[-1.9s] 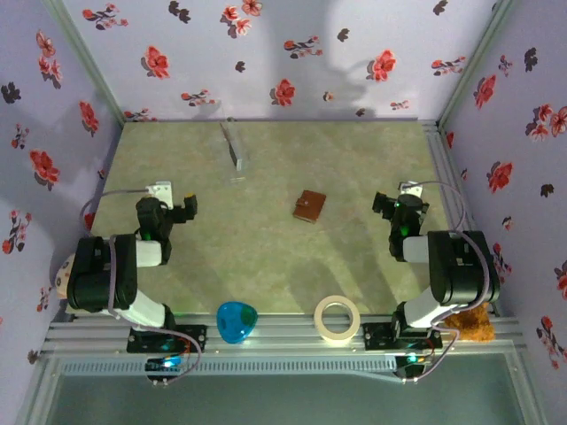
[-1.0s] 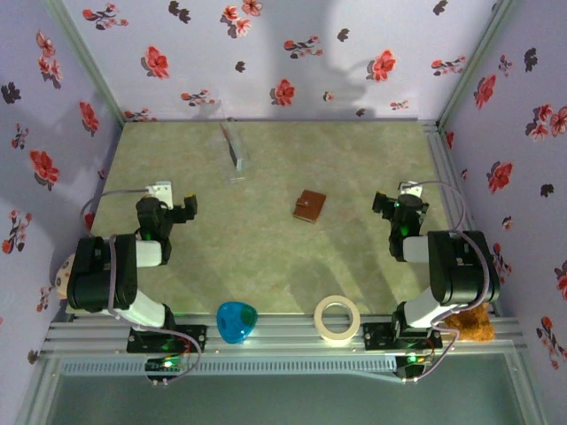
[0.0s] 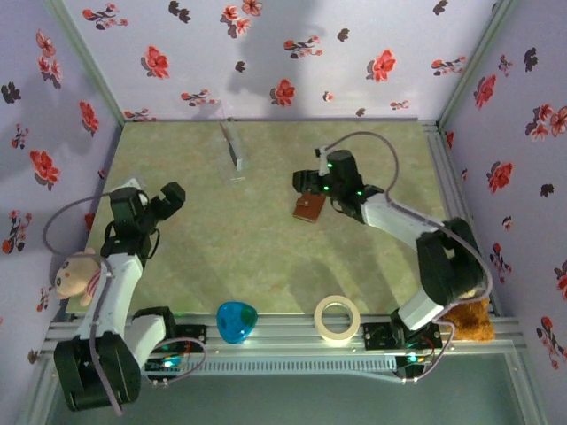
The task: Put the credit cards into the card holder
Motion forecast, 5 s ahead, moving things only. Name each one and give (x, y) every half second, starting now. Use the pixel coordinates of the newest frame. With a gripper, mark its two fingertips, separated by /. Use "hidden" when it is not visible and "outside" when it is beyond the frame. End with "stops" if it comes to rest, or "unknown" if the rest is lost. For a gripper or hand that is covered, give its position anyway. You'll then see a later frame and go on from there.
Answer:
brown leather card holder: (309, 206) (309, 206) (309, 206) (309, 206) (309, 206) (330, 220) (331, 221) (312, 224) (290, 228) (281, 230) (273, 233)
clear plastic card stand: (231, 151) (231, 151) (231, 151) (235, 158) (260, 174) (312, 177) (312, 178) (310, 178) stops
black credit card: (233, 156) (233, 156) (233, 156) (239, 161) (267, 175) (314, 182) (315, 183) (309, 185) (303, 186) stops
red credit card: (225, 134) (225, 134) (225, 134) (229, 139) (256, 155) (309, 158) stops
robot's left gripper: (154, 205)/(177, 188) (181, 224)/(200, 205) (184, 228)/(202, 208) (185, 229)/(203, 209) (197, 232)/(215, 214) (222, 234)/(244, 221) (228, 234)/(251, 223) (234, 236)/(257, 225) (234, 239)/(256, 227) (244, 242)/(260, 233) (252, 245)/(266, 237)
robot's right gripper: (298, 176)/(318, 174) (254, 156)/(268, 156) (246, 157)/(251, 157) (254, 159)/(254, 159) (286, 175)/(286, 175) (331, 186)/(332, 186) (345, 193)/(362, 194) (330, 215)/(347, 218) (280, 246)/(295, 243) (286, 233)/(298, 232) (276, 241)/(283, 240)

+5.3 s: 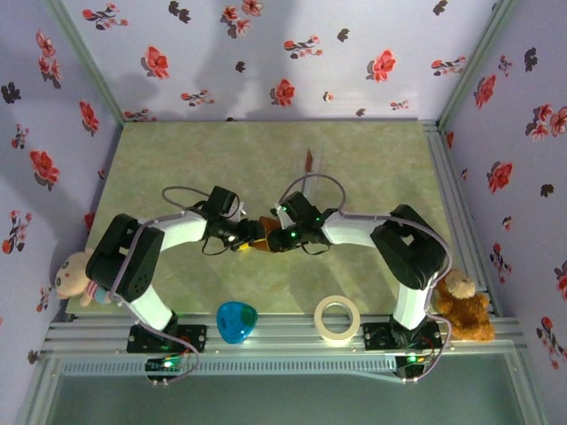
brown leather card holder: (268, 235) (268, 232) (268, 232) (268, 233) (268, 236) (266, 243) (268, 243) (274, 251) (277, 253) (273, 256) (269, 258)
robot's left gripper: (253, 244)/(265, 238) (255, 240)/(261, 239) (255, 241)/(262, 238) (256, 240)/(259, 239) (257, 241)/(259, 240) (255, 248)/(256, 248) (256, 248)/(257, 248) (250, 255)/(261, 250) (256, 253)/(266, 247) stops
robot's right gripper: (270, 245)/(275, 244) (281, 233)/(285, 232) (284, 242)/(286, 242) (279, 241)/(280, 241) (274, 239)/(284, 235) (266, 245)/(279, 238) (288, 237)/(288, 237) (292, 240)/(292, 240) (283, 237)/(283, 237) (283, 243)/(283, 243) (277, 243)/(277, 243)

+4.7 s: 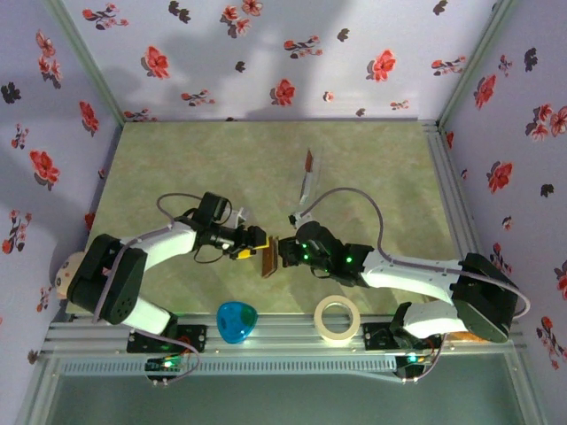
robot's left gripper: (256, 252)/(269, 244) (259, 251)/(266, 247) (252, 251)/(257, 249) (254, 253)/(256, 252) (257, 248)/(258, 247) (259, 247)/(260, 246) (259, 248)/(259, 247) (257, 251)/(257, 250) (256, 247)/(257, 247) (255, 246)/(256, 245) (251, 249)/(252, 249)
robot's right gripper: (280, 243)/(280, 243) (276, 243)/(276, 243) (293, 243)/(293, 243) (305, 250)/(310, 249) (287, 246)/(315, 234) (259, 264)/(289, 250) (274, 259)/(305, 248) (296, 254)/(328, 248) (302, 199)/(336, 197) (299, 192)/(329, 187) (314, 188)/(333, 184)

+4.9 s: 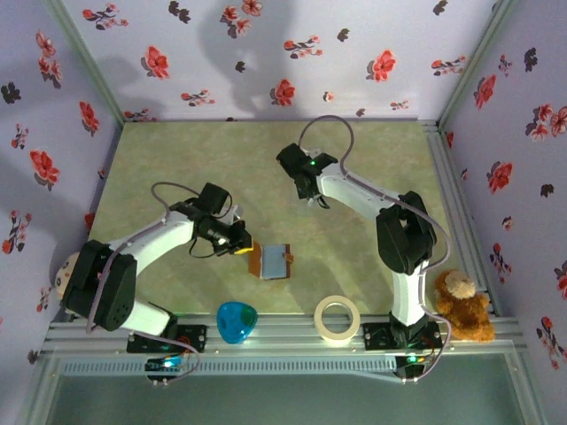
black credit card: hidden hidden hidden hidden (294, 212) (271, 253) (259, 257) (266, 260) stops
robot's left gripper: (252, 248)/(252, 248) (250, 250)/(251, 250) (251, 251)/(252, 250) (244, 246)/(256, 242) (242, 236)/(255, 233) (244, 238)/(256, 234) (241, 256)/(251, 250) (233, 268)/(243, 262) (241, 269)/(242, 268) stops
robot's right gripper: (312, 188)/(334, 183) (321, 188)/(326, 187) (324, 188)/(324, 188) (321, 181)/(321, 181) (303, 221)/(303, 221) (278, 250)/(278, 250) (266, 254)/(266, 254) (275, 266)/(275, 266) (280, 264)/(280, 264) (269, 267)/(269, 267) (259, 271)/(263, 271)

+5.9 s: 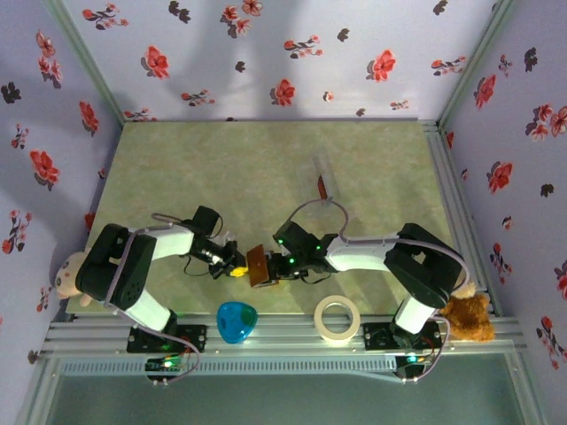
brown leather card holder: (262, 267) (262, 267) (263, 267) (263, 266) (265, 265) (267, 264) (268, 264) (268, 264) (266, 264) (267, 262) (278, 255)
black credit card: (268, 265) (268, 265) (268, 265) (269, 264) (271, 263) (275, 264) (275, 264) (273, 264) (271, 264) (271, 263) (282, 256)
robot's left gripper: (248, 272)/(249, 271) (249, 272)/(249, 271) (249, 272)/(250, 271) (250, 271)/(250, 271) (251, 270)/(252, 269) (253, 250)/(255, 249) (249, 259)/(251, 258) (252, 262)/(253, 261) (254, 262)/(255, 262) (254, 262)/(255, 261) (256, 248)/(263, 243)
robot's right gripper: (270, 275)/(275, 274) (269, 274)/(274, 274) (268, 275)/(272, 275) (266, 271)/(269, 272) (278, 269)/(280, 269) (288, 264)/(288, 264) (283, 270)/(292, 270) (283, 273)/(288, 273) (277, 272)/(281, 273) (277, 270)/(277, 270) (287, 259)/(287, 259)

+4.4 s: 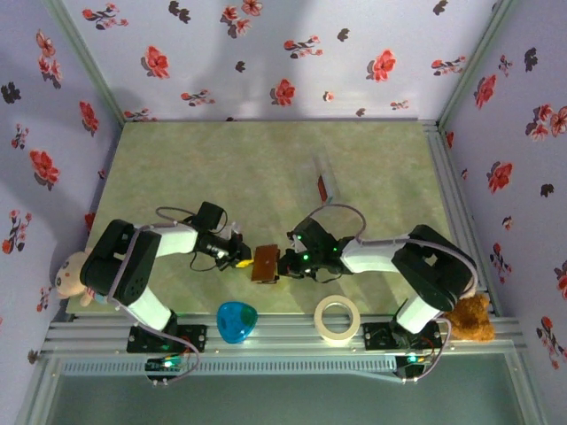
brown leather card holder: (265, 264) (275, 256) (290, 252) (296, 253) (296, 252) (305, 249) stops
black credit card: (269, 265) (279, 257) (293, 254) (298, 253) (298, 244) (296, 246) (297, 244) (297, 242) (298, 239) (296, 240) (295, 243)
robot's left gripper: (254, 262)/(255, 262) (255, 254)/(262, 249) (263, 245)/(271, 241) (290, 242)/(298, 239) (277, 250)/(282, 248) (277, 255)/(285, 252) (288, 249)/(293, 244) (293, 240)/(294, 240) (293, 238)/(293, 238) (292, 241)/(292, 241) (290, 243)/(290, 243)
robot's right gripper: (278, 272)/(278, 272) (285, 262)/(285, 262) (303, 258)/(303, 258) (305, 254)/(305, 254) (306, 248)/(306, 248) (303, 250)/(303, 250) (303, 248)/(303, 248) (304, 245)/(304, 245) (307, 247)/(314, 250) (303, 264)/(319, 256) (311, 256)/(317, 253)

